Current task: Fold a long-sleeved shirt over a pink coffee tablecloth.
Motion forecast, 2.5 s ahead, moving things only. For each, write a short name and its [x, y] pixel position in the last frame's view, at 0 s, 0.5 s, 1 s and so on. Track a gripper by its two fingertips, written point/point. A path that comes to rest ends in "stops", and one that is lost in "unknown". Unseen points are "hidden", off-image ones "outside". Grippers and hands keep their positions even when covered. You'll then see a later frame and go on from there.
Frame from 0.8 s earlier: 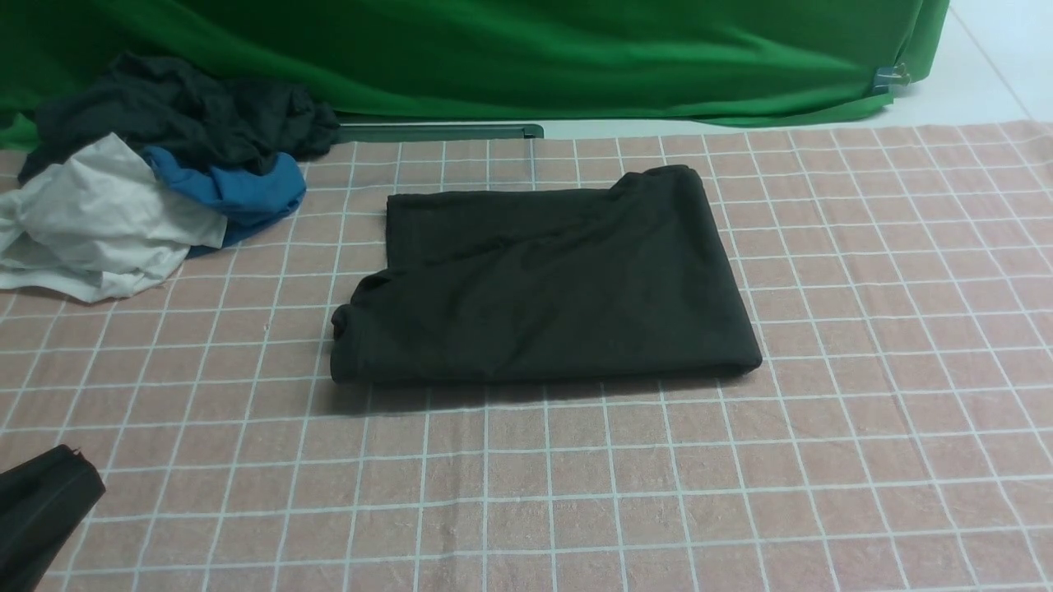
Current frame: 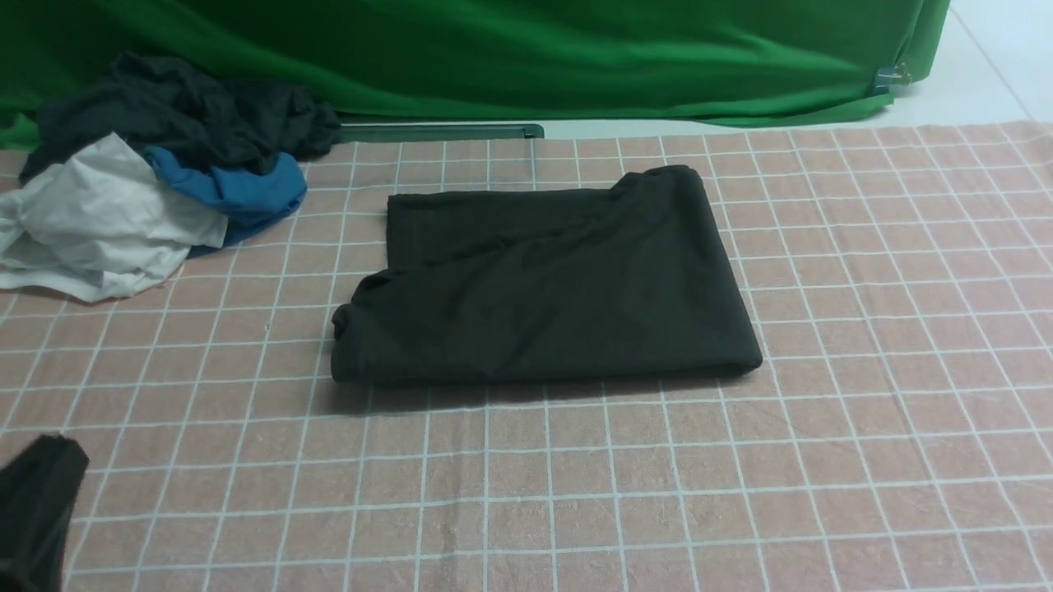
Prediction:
robot's left gripper: [60, 449]/[64, 450] [98, 502]/[101, 503] stops

